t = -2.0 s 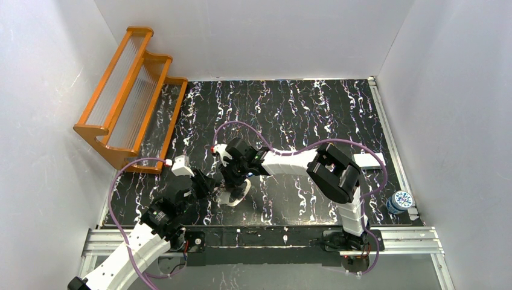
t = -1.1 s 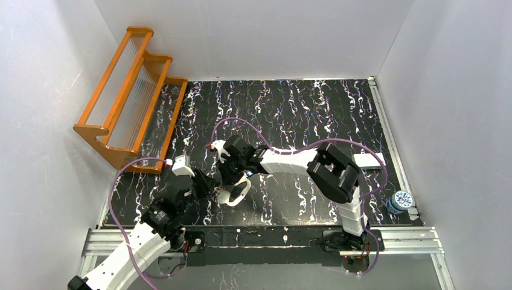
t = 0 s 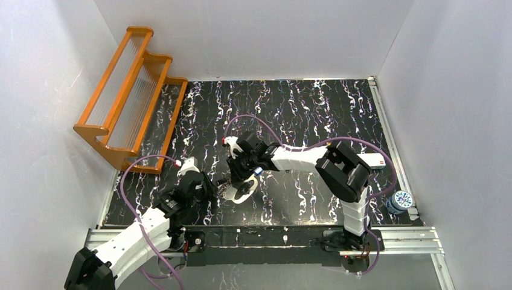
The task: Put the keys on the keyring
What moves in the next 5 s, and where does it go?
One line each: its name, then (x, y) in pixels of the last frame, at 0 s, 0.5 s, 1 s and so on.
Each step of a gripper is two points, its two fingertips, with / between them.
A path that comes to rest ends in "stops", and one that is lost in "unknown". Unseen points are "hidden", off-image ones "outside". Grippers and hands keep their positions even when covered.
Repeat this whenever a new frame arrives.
robot's left gripper: (212, 190)/(217, 188) (220, 190)/(224, 189) (207, 176)/(212, 174) (190, 175)/(196, 171) (190, 176)/(196, 172) (191, 175)/(197, 172) (184, 168)/(192, 165) (191, 162)/(201, 162) stops
robot's right gripper: (231, 182)/(234, 179) (228, 186)/(230, 182) (221, 197)/(223, 193) (219, 197)/(220, 192) (223, 197)/(224, 194) (228, 204)/(227, 198) (229, 204)/(226, 198) (221, 198)/(218, 192) (225, 199)/(222, 195) (224, 199)/(222, 196) (222, 197)/(222, 197)

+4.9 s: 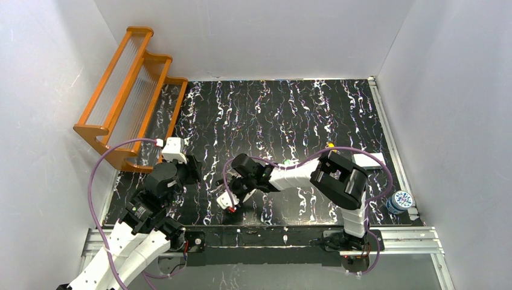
large metal keyring: (242, 187) (242, 187) (240, 183) (229, 166) (237, 179) (235, 176) (235, 176) (235, 177) stops
key with yellow tag: hidden hidden hidden (233, 172) (240, 178) stops
robot's left gripper: (191, 161)/(201, 161) (192, 161)/(201, 161) (196, 160)/(204, 160) (211, 160)/(219, 165) (235, 173)/(236, 178) (233, 170)/(235, 176) (235, 171)/(236, 173) (233, 169)/(235, 173) (232, 172)/(234, 176) (236, 175)/(236, 175) (234, 176)/(234, 176)
robot's right gripper: (223, 198)/(222, 197) (221, 192)/(221, 192) (219, 179)/(219, 179) (231, 154)/(231, 154) (237, 170)/(237, 170) (237, 171)/(237, 171) (237, 172)/(237, 172) (237, 174)/(237, 174) (238, 175)/(238, 175) (237, 174)/(237, 174) (238, 178)/(239, 161)

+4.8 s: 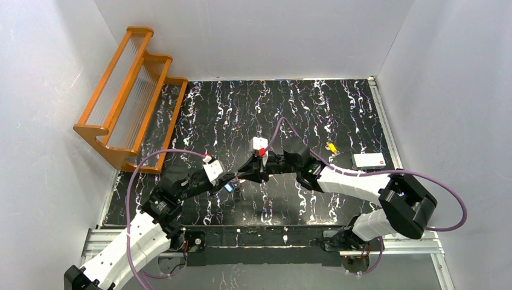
key with green tag: hidden hidden hidden (287, 166) (284, 167) (281, 168) (269, 176) (270, 175) (273, 176) stops
robot's right gripper: (237, 177)/(238, 170) (241, 176)/(246, 151) (248, 159)/(262, 143) (276, 152)/(289, 151) (281, 159)/(291, 158) (281, 162)/(282, 162) (262, 174)/(262, 174) (270, 173)/(271, 173) (273, 169)/(283, 167) (267, 171)/(274, 168) (267, 174)/(272, 171)

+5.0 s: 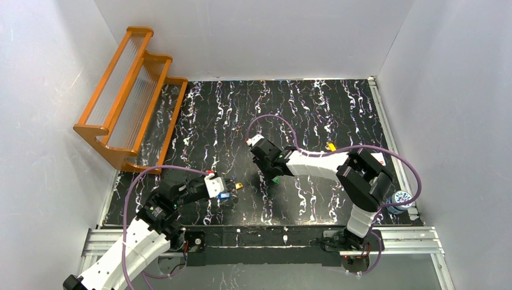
key with green tag: (274, 178) (275, 178) (276, 178) (275, 176) (270, 166) (266, 164) (263, 169) (259, 175) (253, 183) (251, 186) (249, 187)
robot's left gripper: (231, 181)/(231, 181) (231, 181)/(231, 181) (232, 181)/(232, 181) (232, 181)/(232, 181) (232, 181)/(232, 181) (233, 181)/(233, 181) (240, 176)/(240, 176) (243, 179)/(243, 179) stops
robot's right gripper: (267, 174)/(272, 171) (263, 173)/(269, 168) (267, 172)/(271, 169) (269, 170)/(269, 170) (269, 158)/(269, 158) (262, 156)/(262, 156) (259, 163)/(259, 163) (258, 167)/(258, 167) (250, 177)/(250, 177) (246, 181)/(246, 181) (246, 179)/(246, 179)

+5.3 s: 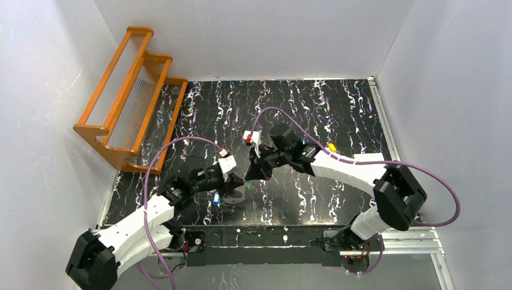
large metal keyring: (234, 194) (233, 194) (233, 195) (233, 195) (233, 195) (238, 193) (243, 192) (245, 193) stops
key with blue tag: (216, 198) (216, 198) (216, 198) (216, 198) (216, 198) (221, 198) (226, 198) (229, 197) stops
robot's right gripper: (245, 177)/(245, 177) (246, 176)/(246, 176) (247, 177)/(247, 177) (247, 176)/(247, 176) (250, 177)/(250, 177) (248, 183)/(253, 171) (250, 185)/(254, 168) (251, 184)/(251, 178) (248, 186)/(249, 175) (247, 181)/(247, 176) (248, 180)/(248, 180)

